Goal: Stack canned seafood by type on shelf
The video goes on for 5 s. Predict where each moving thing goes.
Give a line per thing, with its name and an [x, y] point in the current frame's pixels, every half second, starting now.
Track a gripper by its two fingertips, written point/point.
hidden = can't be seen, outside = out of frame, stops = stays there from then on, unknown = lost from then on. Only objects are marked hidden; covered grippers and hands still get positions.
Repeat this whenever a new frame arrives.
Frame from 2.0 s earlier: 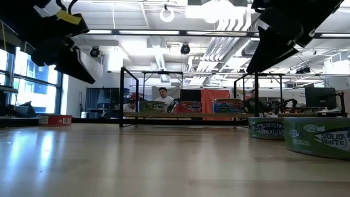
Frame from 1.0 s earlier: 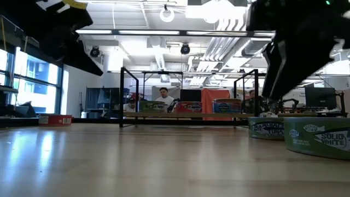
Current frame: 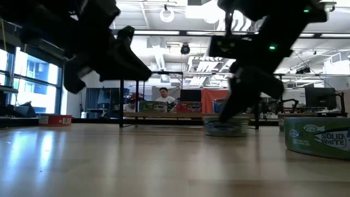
green tuna can: [226, 126] [180, 117] [178, 115] [175, 101] [172, 67] [165, 67] [158, 87] [156, 95] [156, 95] [156, 98] [156, 99]
robot's left gripper: [151, 76]/[149, 79] [163, 97]/[153, 112] [169, 102]/[161, 120] [166, 105]/[162, 114] [156, 48]/[155, 55] [162, 63]/[160, 68] [155, 90]/[151, 95] [156, 91]/[149, 99] [158, 89]/[150, 100] [160, 85]/[152, 96] [157, 85]/[149, 96]
robot's right gripper: [222, 122]/[222, 122] [177, 100]/[177, 100] [172, 94]/[172, 94] [173, 90]/[174, 90] [202, 46]/[203, 48] [211, 46]/[213, 48] [213, 47]/[214, 49] stops

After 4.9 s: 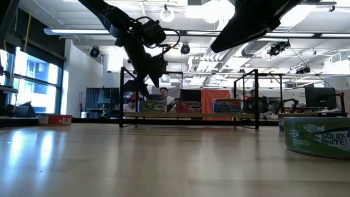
blue seafood can: [299, 123] [299, 123] [299, 123] [299, 123] [299, 123] [299, 123] [299, 123] [300, 123] [300, 123] [290, 123] [277, 123]
robot's left gripper: [157, 88]/[148, 98] [167, 59]/[167, 63] [173, 37]/[168, 40] [154, 48]/[150, 45] [154, 50]/[150, 47] [154, 49]/[149, 47] [153, 51]/[149, 48] [154, 50]/[149, 46] [153, 49]/[148, 45] [153, 50]/[147, 46] [146, 62]/[141, 65]
robot's right gripper: [214, 49]/[215, 50] [214, 61]/[215, 61] [199, 60]/[202, 61] [298, 53]/[288, 67] outside [305, 97]/[305, 93] [309, 112]/[312, 107] [296, 113]/[297, 112] [312, 120]/[313, 120] [321, 121]/[321, 121] [296, 127]/[296, 127]

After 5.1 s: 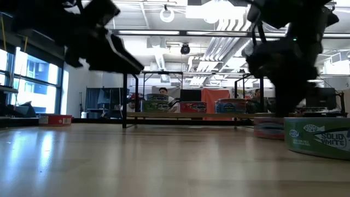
red tuna can: [278, 128] [243, 128] [232, 127] [232, 127] [232, 127] [186, 125] [186, 125] [176, 126] [176, 126] [133, 126] [120, 124]
robot's left gripper: [144, 69]/[141, 73] [135, 93]/[135, 102] [130, 97]/[130, 108] [130, 94]/[130, 106] [158, 65]/[145, 62] [154, 90]/[139, 94] [175, 118]/[168, 127] [172, 95]/[172, 95] [158, 99]/[150, 104] [160, 84]/[155, 86] [108, 113]/[96, 118]
robot's right gripper: [279, 123]/[279, 123] [220, 85]/[220, 85] [244, 99]/[244, 99] [224, 83]/[224, 83] [265, 113]/[265, 113] [204, 102]/[204, 102] [185, 97]/[187, 94] [200, 112]/[204, 105] [209, 135]/[206, 132] [193, 131]/[199, 127] [172, 121]/[179, 120]

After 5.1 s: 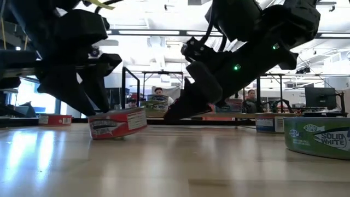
red tuna can: [118, 123] [108, 127] [111, 127] [124, 127] [132, 126] [141, 126] [143, 126] [146, 126] [152, 122] [159, 112] [159, 125]
robot's left gripper: [106, 113]/[94, 118] [79, 90]/[65, 93] [73, 127]/[59, 133] [102, 117]/[102, 117] [111, 106]/[98, 112] [127, 119]/[126, 120] [140, 93]/[140, 93] [139, 120]/[134, 124] [151, 108]/[151, 108] [163, 80]/[163, 80] [150, 69]/[150, 69]
robot's right gripper: [166, 118]/[173, 118] [161, 103]/[168, 105] [157, 95]/[162, 98] [152, 93]/[152, 88] [143, 86]/[148, 85] [153, 100]/[151, 91] [161, 116]/[155, 100] [158, 104]/[156, 87] [171, 122]/[163, 104] [168, 118]/[163, 100] [167, 110]/[167, 109]

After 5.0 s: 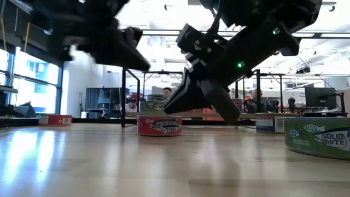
red tuna can: [159, 125] [159, 125] [169, 126] [164, 126] [162, 126] [167, 126] [165, 121] [168, 100] [167, 101] [186, 70] [189, 90]
robot's left gripper: [150, 69]/[150, 69] [155, 108]/[148, 115] [158, 122]/[158, 123] [166, 77]/[166, 77] [156, 92]/[155, 93] [156, 123]/[152, 127] [160, 112]/[160, 112] [164, 83]/[164, 83] [163, 76]/[163, 76] [132, 66]/[132, 66] [117, 46]/[117, 46]
robot's right gripper: [167, 110]/[167, 109] [179, 63]/[181, 60] [184, 101]/[181, 92] [176, 116]/[171, 99] [180, 92]/[181, 78] [187, 87]/[189, 77] [196, 94]/[191, 78] [181, 111]/[179, 92] [179, 106]/[179, 99] [194, 73]/[194, 67] [193, 92]/[193, 88]

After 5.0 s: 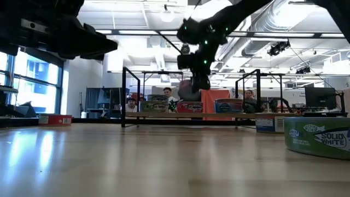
red tuna can: [189, 90] [189, 94] [189, 98] stops
red tuna can: [55, 120] [55, 120] [55, 120] [55, 120] [55, 120] [55, 120] [55, 120] [66, 121] [63, 122] [60, 122] [60, 123]
robot's left gripper: [117, 46]/[117, 46] [116, 46]/[116, 46] [116, 47]/[116, 47] [117, 44]/[117, 44] [82, 82]/[82, 82] [58, 91]/[58, 91] [57, 105]/[57, 105] [63, 120]/[63, 120] [59, 108]/[59, 108] [91, 89]/[91, 89] [112, 57]/[112, 57]
robot's right gripper: [193, 92]/[193, 88] [195, 100]/[193, 93] [194, 86]/[194, 77] [148, 67]/[155, 72] [178, 52]/[187, 53] [233, 50]/[235, 52] [237, 53]/[239, 54] [244, 45]/[245, 50] [225, 44]/[232, 49] [270, 89]/[277, 86] [275, 115]/[284, 112]

